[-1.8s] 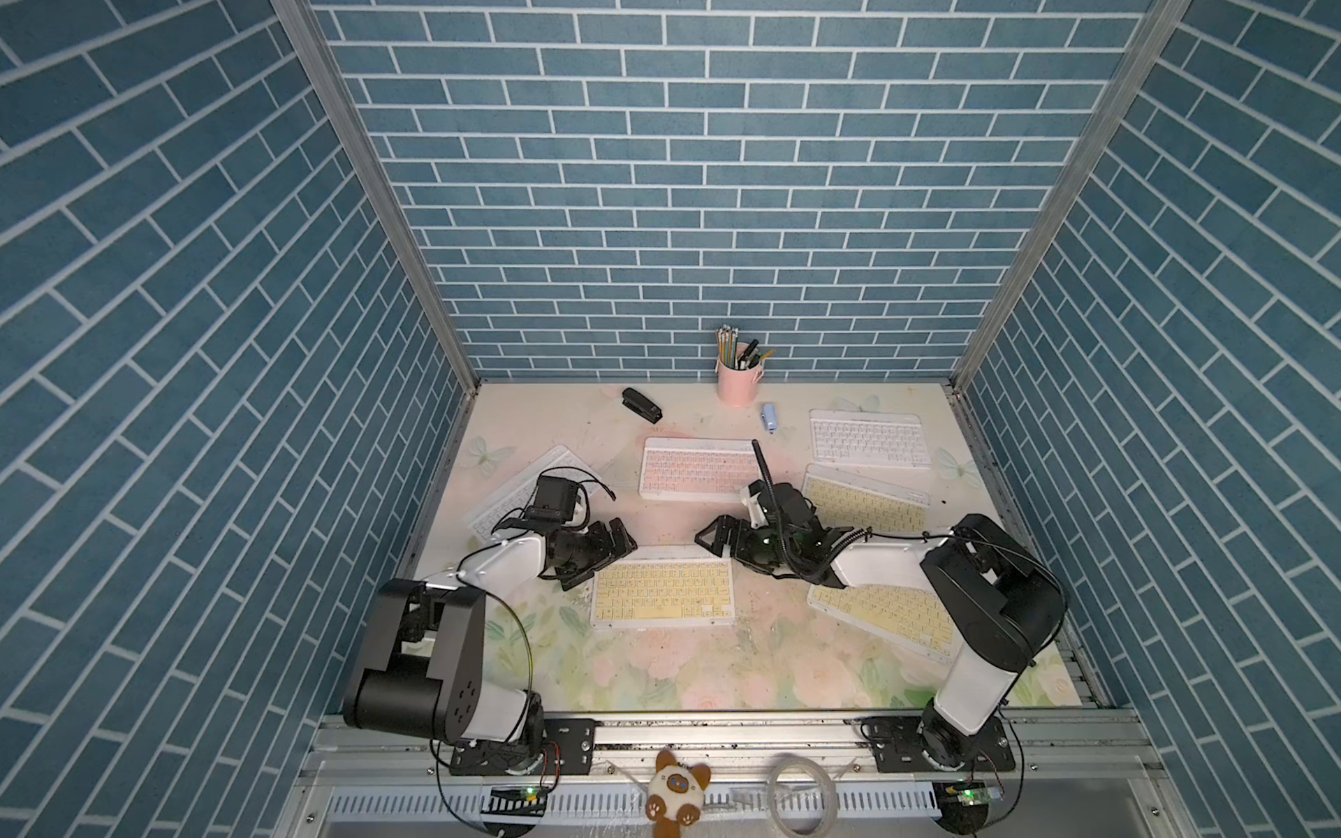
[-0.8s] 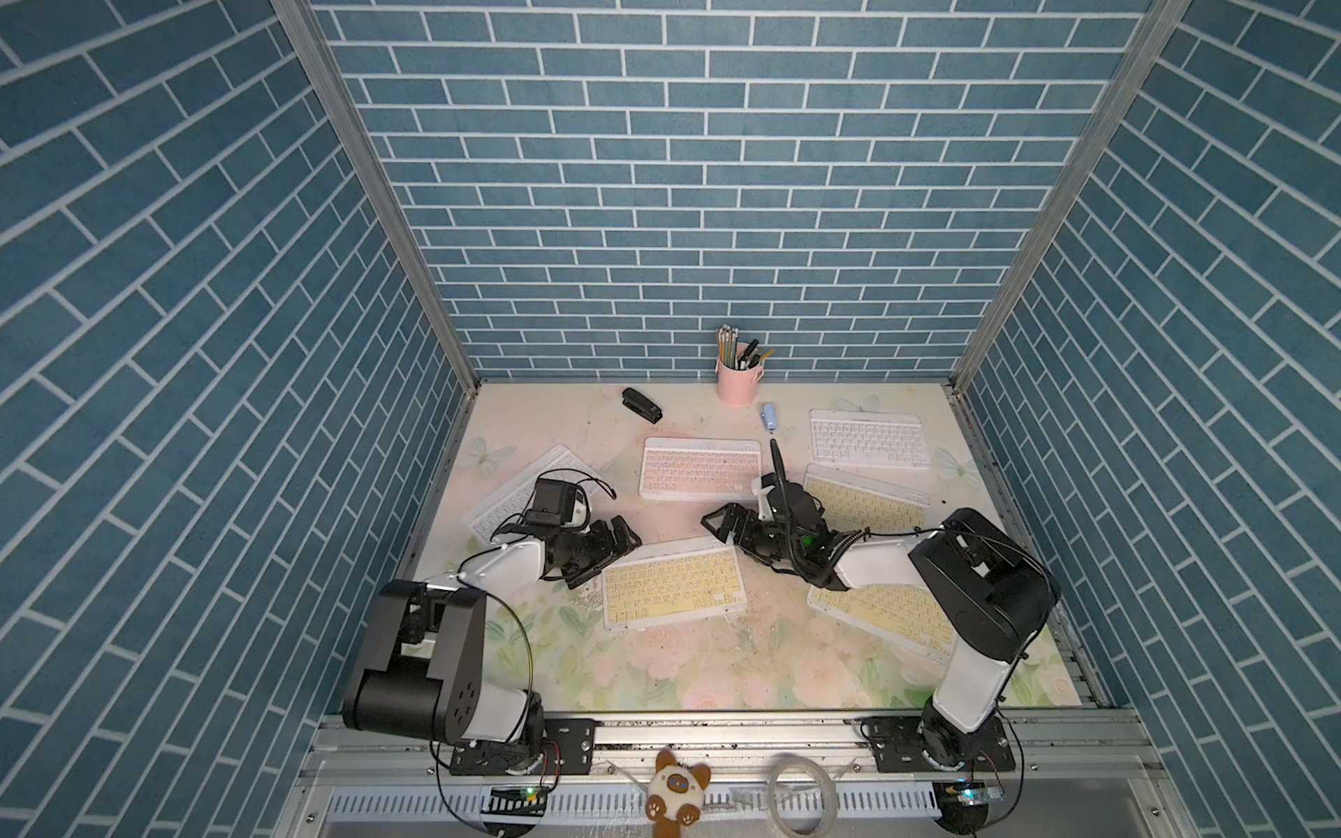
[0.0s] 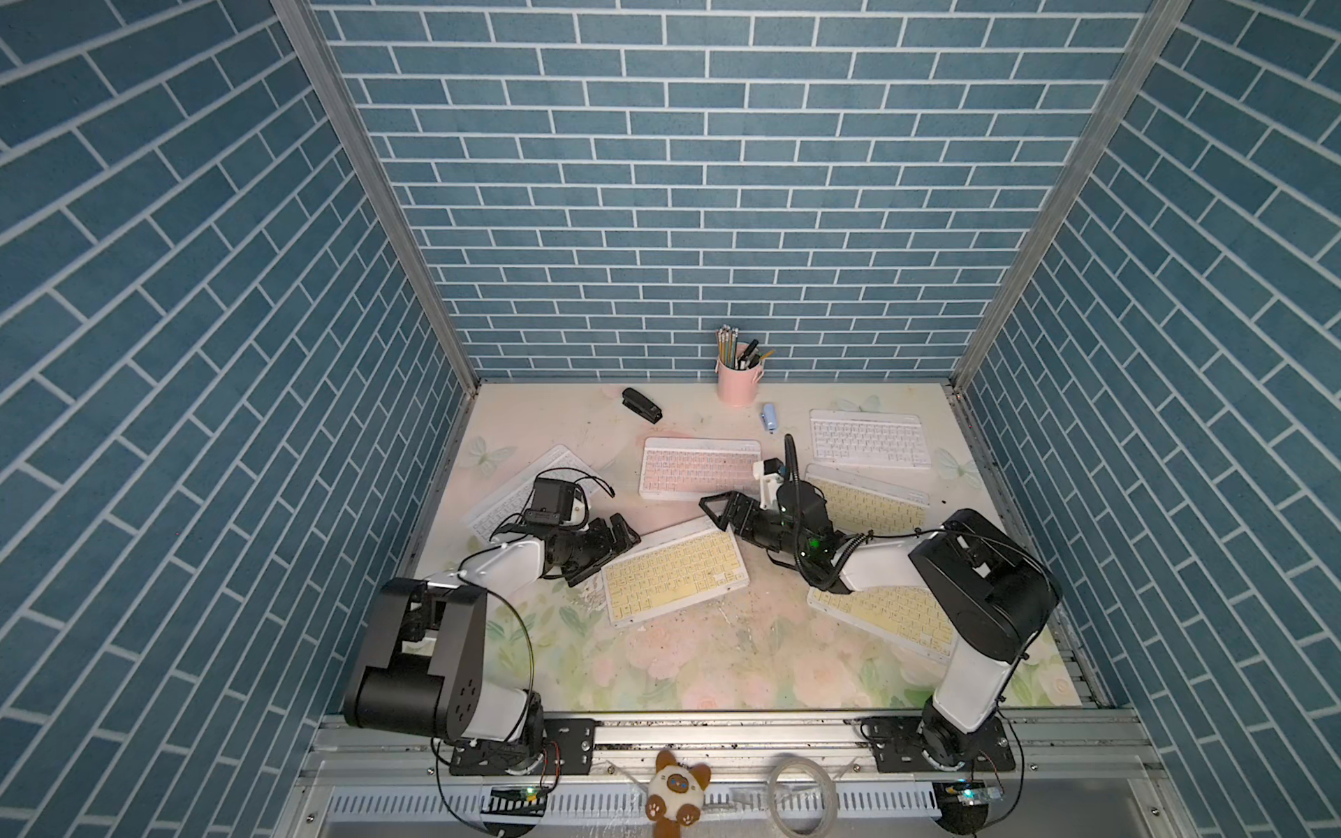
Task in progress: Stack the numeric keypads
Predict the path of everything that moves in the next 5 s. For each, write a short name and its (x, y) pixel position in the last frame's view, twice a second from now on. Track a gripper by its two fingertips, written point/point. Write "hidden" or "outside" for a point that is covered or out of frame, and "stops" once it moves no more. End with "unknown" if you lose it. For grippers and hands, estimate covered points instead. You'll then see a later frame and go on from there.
yellow keyboard: (673, 572) (670, 563) (668, 557) (662, 549) (657, 545) (652, 543) (653, 548) (649, 561) (646, 560) (672, 528) (708, 475)
robot's left gripper: (602, 567)/(640, 541) (602, 566)/(640, 541) (602, 566)/(640, 540) (600, 566)/(638, 540) (598, 567)/(636, 540) (595, 565)/(634, 539) (593, 565)/(632, 539) (589, 561)/(629, 536) (593, 560)/(632, 535) (604, 501)/(639, 475) (611, 491)/(644, 463)
robot's right gripper: (700, 502)/(726, 516) (693, 483)/(717, 495) (689, 471)/(711, 485) (682, 459)/(701, 475) (681, 448)/(696, 468) (678, 449)/(696, 474) (676, 465)/(699, 488) (670, 521)/(692, 536) (677, 535)/(679, 536) (710, 514)/(711, 515) (735, 448)/(736, 449)

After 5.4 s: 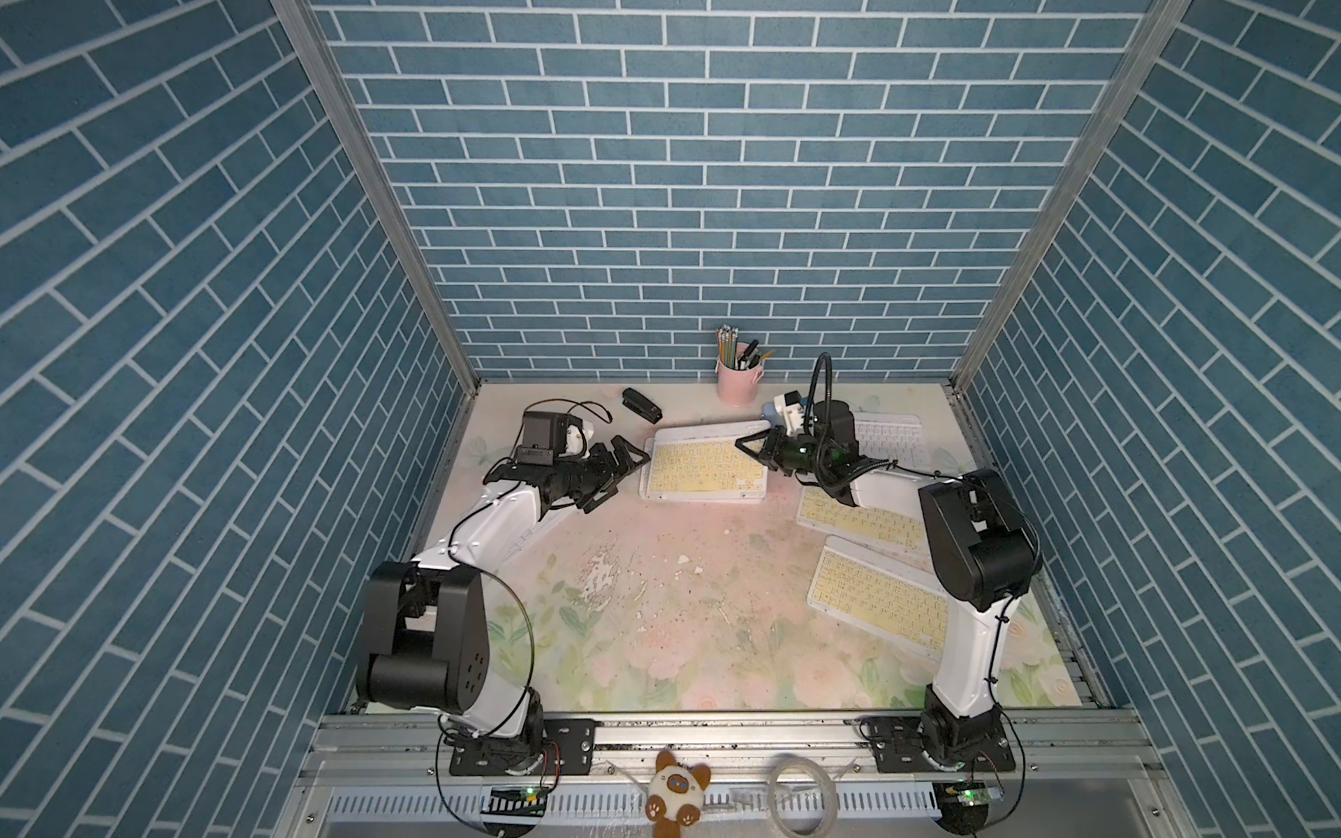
robot's right gripper: (738, 441)/(739, 442) (734, 431)/(735, 432) (731, 438)/(732, 439) (733, 442)/(734, 443) (737, 440)/(737, 442) (738, 442)/(738, 444) (736, 446)/(738, 451) (737, 452)/(740, 458) (740, 456)/(746, 462) (745, 452)/(753, 458) (752, 453)/(763, 458)

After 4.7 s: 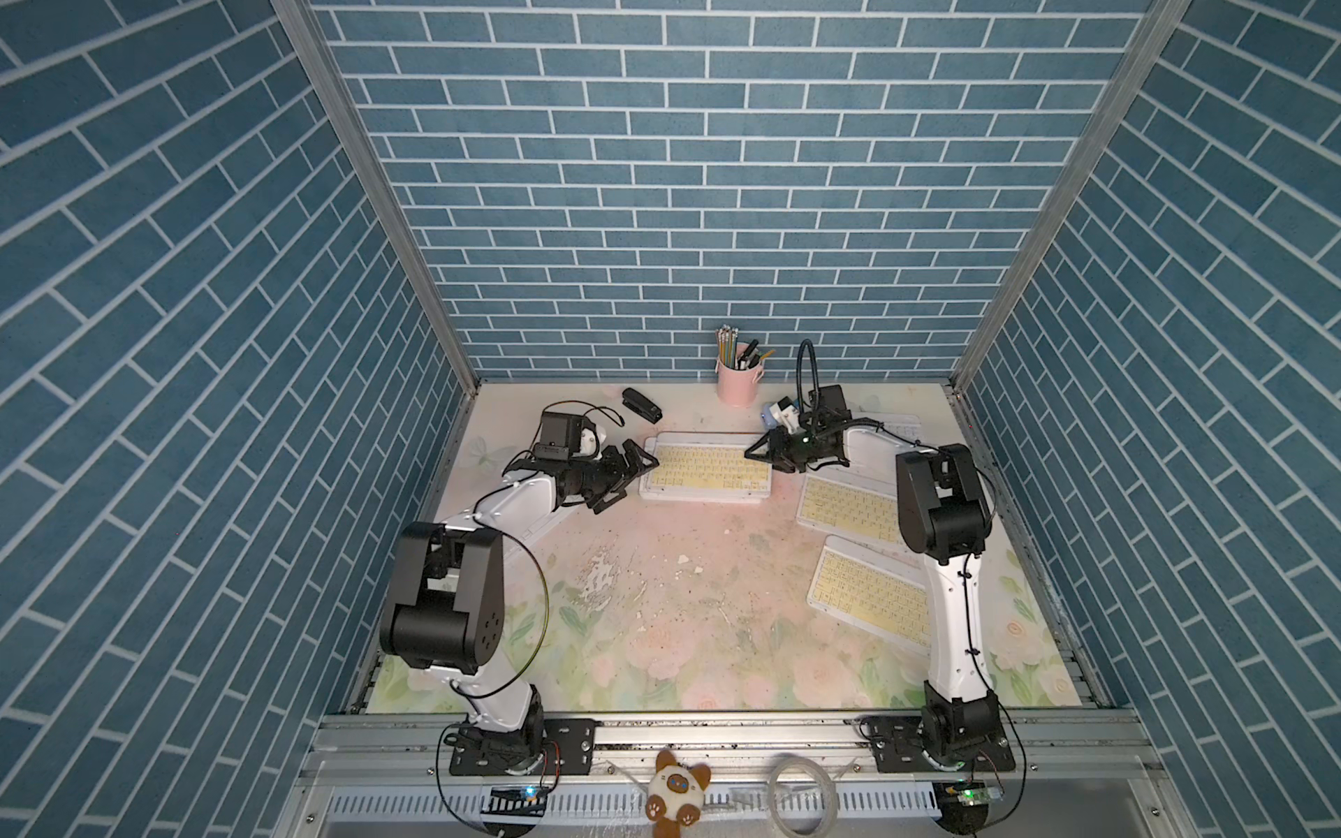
robot's right gripper: (747, 453)/(756, 459) (757, 452)/(769, 457) (762, 454)/(776, 458) (757, 448)/(786, 460) (743, 447)/(775, 458) (741, 445)/(774, 455) (735, 444)/(768, 452) stops

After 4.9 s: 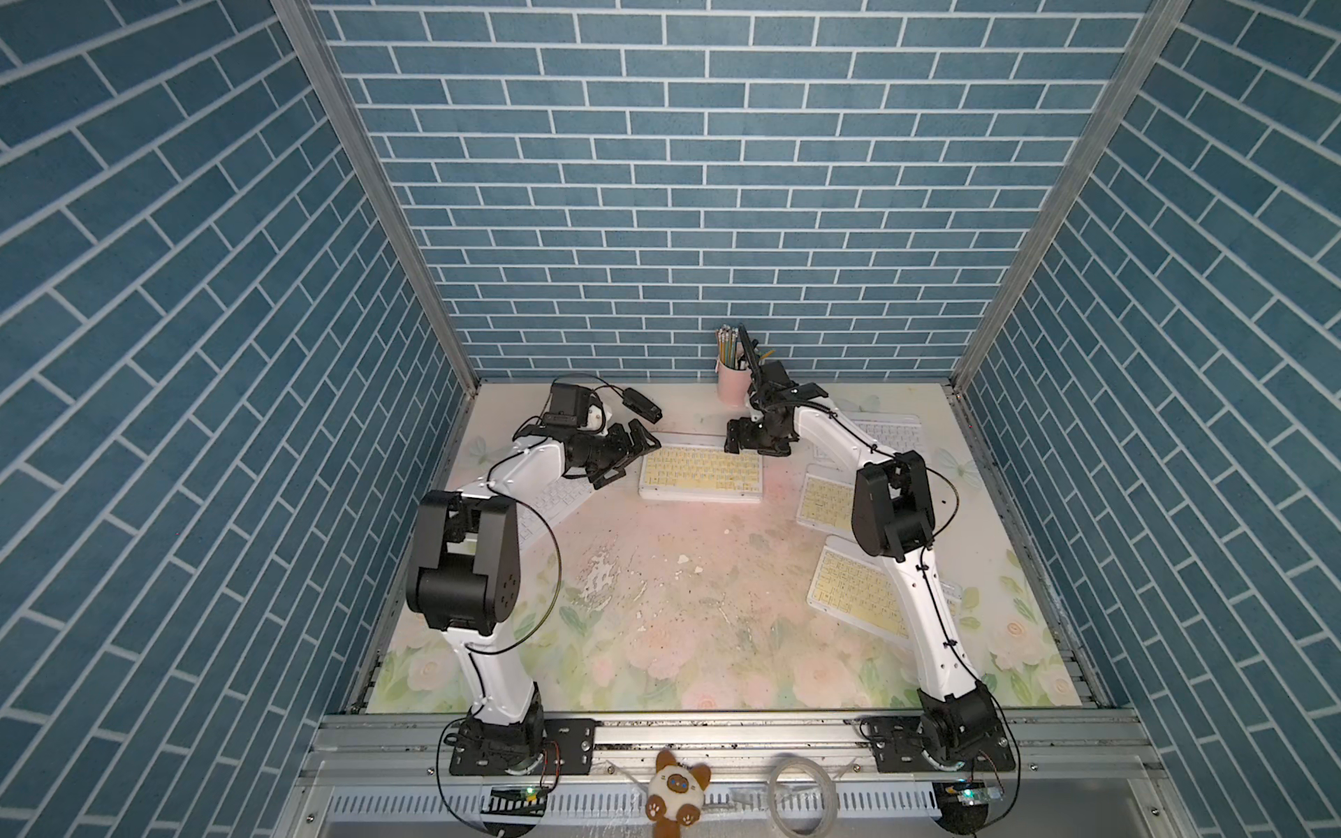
robot's left gripper: (625, 470)/(658, 445) (622, 448)/(658, 428) (638, 415)/(672, 401) (650, 414)/(683, 402) (654, 424)/(690, 418) (647, 430)/(685, 429) (646, 431)/(684, 430) (643, 426)/(682, 424) (625, 438)/(664, 426) (625, 464)/(661, 444) (622, 467)/(657, 446)

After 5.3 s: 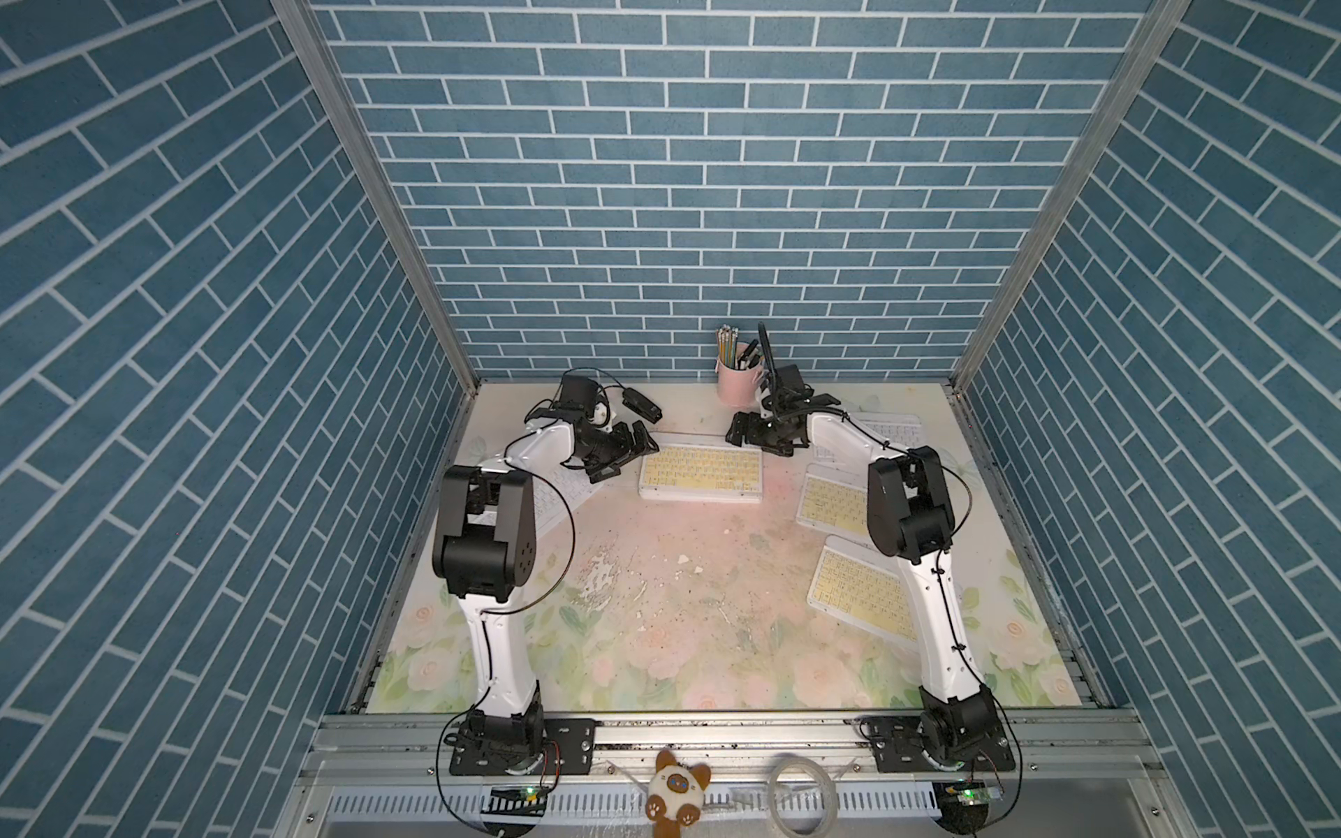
white keyboard: (532, 503) (532, 503) (532, 503) (532, 503) (532, 503) (532, 503) (532, 503) (533, 514) (529, 531) (526, 549) (526, 549)
robot's left gripper: (619, 470)/(656, 448) (518, 466)/(566, 447) (513, 451)/(557, 437) (534, 467)/(577, 453) (546, 486)/(589, 470) (526, 424)/(571, 413) (531, 460)/(576, 454) (546, 477)/(591, 472) (566, 509)/(610, 496) (458, 494)/(510, 473) (454, 518)/(504, 502)
robot's right gripper: (728, 438)/(763, 445) (740, 439)/(779, 445) (747, 471)/(786, 475) (754, 472)/(793, 475) (759, 483)/(799, 486) (762, 482)/(802, 486) (765, 481)/(805, 485) (767, 480)/(806, 483) (766, 477)/(805, 481) (765, 482)/(803, 486) (768, 490)/(804, 492)

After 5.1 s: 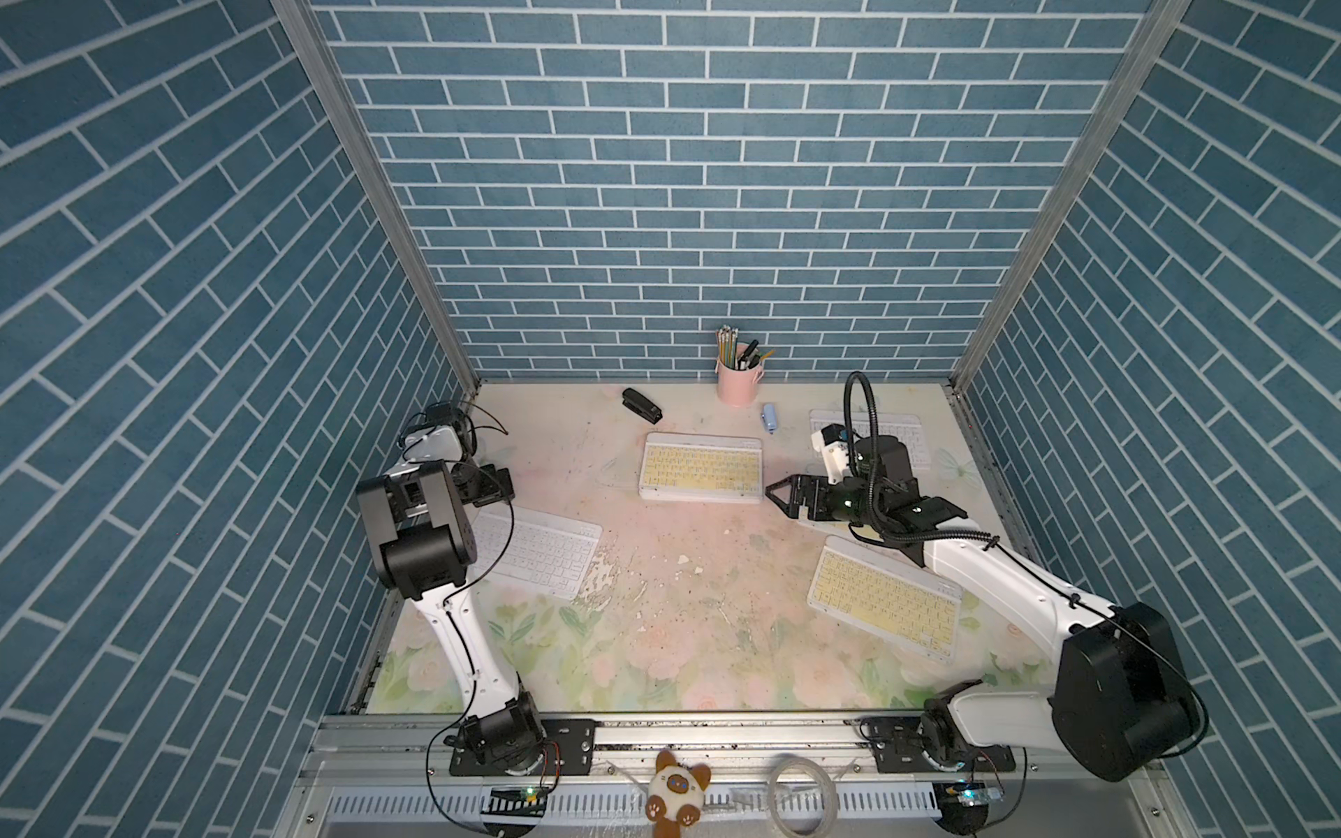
white keyboard: (526, 549) (526, 549) (534, 557) (568, 568) (608, 576) (629, 580) (629, 580) (636, 580) (640, 580) (648, 580) (663, 580)
robot's left gripper: (456, 518)/(505, 502) (462, 511)/(510, 497) (472, 531)/(520, 514) (503, 547)/(551, 529) (558, 559)/(604, 540) (552, 569)/(595, 541) (547, 582)/(589, 549) (569, 574)/(610, 544) (560, 591)/(605, 562) (580, 586)/(624, 560) (595, 580)/(638, 554)
robot's right gripper: (769, 489)/(805, 491) (778, 483)/(813, 486) (780, 485)/(815, 488) (782, 483)/(817, 486) (774, 501)/(806, 510) (739, 523)/(768, 537) (717, 525)/(745, 540) (712, 515)/(739, 532) (708, 533)/(736, 549) (706, 526)/(733, 543) (717, 524)/(744, 543)

